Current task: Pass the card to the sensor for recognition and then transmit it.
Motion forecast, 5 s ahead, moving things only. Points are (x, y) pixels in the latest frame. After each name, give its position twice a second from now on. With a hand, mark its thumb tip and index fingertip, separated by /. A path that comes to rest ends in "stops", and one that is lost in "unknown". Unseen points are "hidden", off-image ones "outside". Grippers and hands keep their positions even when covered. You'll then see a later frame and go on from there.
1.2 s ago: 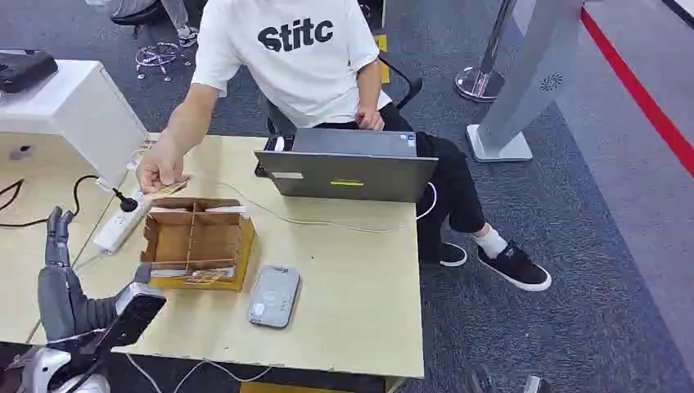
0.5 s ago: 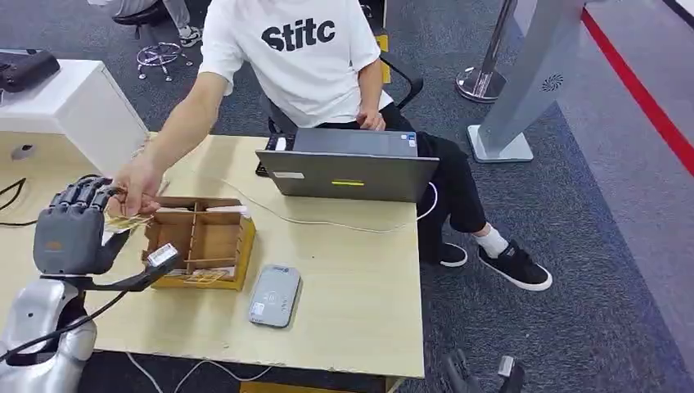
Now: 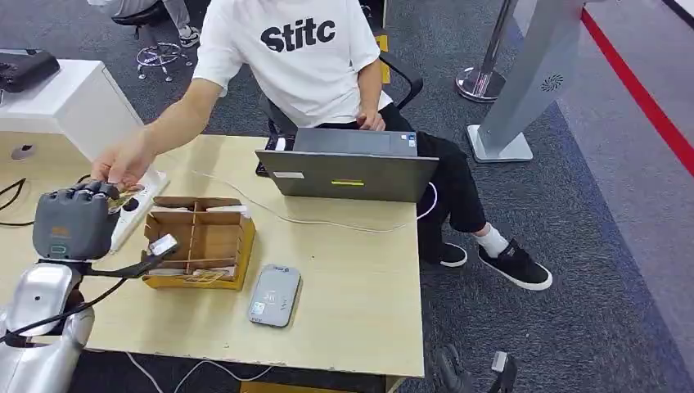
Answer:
yellow printed card: (123, 199) (234, 248) (266, 271) (267, 286) (266, 300) (267, 280) (211, 198) (212, 193) (212, 189) (213, 185) (229, 188)
left robot hand: (117, 212)/(114, 191) (231, 254)/(237, 234) (265, 271)/(276, 252) (268, 283)/(279, 264) (268, 294)/(280, 276) (267, 278)/(276, 258) (204, 202)/(209, 180) (212, 219)/(215, 183) (220, 237)/(220, 187) (228, 254)/(226, 190) (246, 293)/(268, 237)
human hand on the left: (114, 182)/(97, 179) (183, 186)/(168, 196) (200, 191)/(184, 199) (201, 192)/(185, 199) (201, 193)/(185, 200) (201, 192)/(184, 199) (216, 164)/(204, 173) (219, 165)/(213, 175) (222, 166)/(221, 177) (226, 167)/(230, 179) (248, 183)/(248, 198)

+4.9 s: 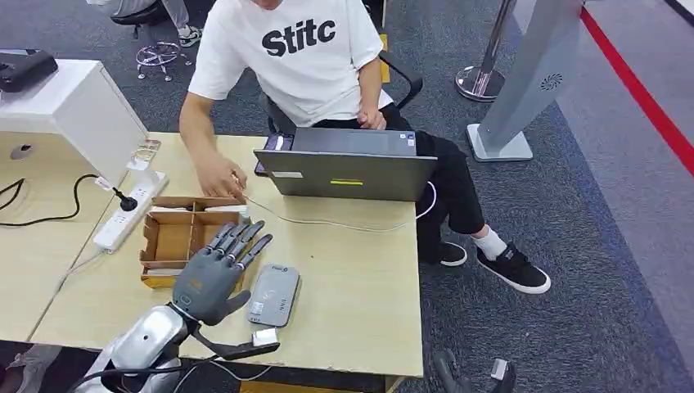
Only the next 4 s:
yellow printed card: hidden hidden hidden hidden hidden (204, 277) (191, 248) (179, 220) (171, 203)
left robot hand: (248, 293)/(270, 237) (236, 293)/(261, 238) (213, 290)/(232, 232) (210, 287)/(223, 244) (208, 284)/(215, 255) (206, 281)/(206, 266) (191, 254)/(190, 239) (176, 227)/(174, 213) (167, 211)/(165, 196)
human hand on the left: (244, 185)/(243, 201) (266, 177)/(269, 189) (266, 177)/(268, 189) (245, 182)/(243, 193) (225, 188)/(217, 196) (205, 193)/(192, 200) (189, 195)/(174, 199) (172, 197)/(157, 197) (163, 199)/(146, 196)

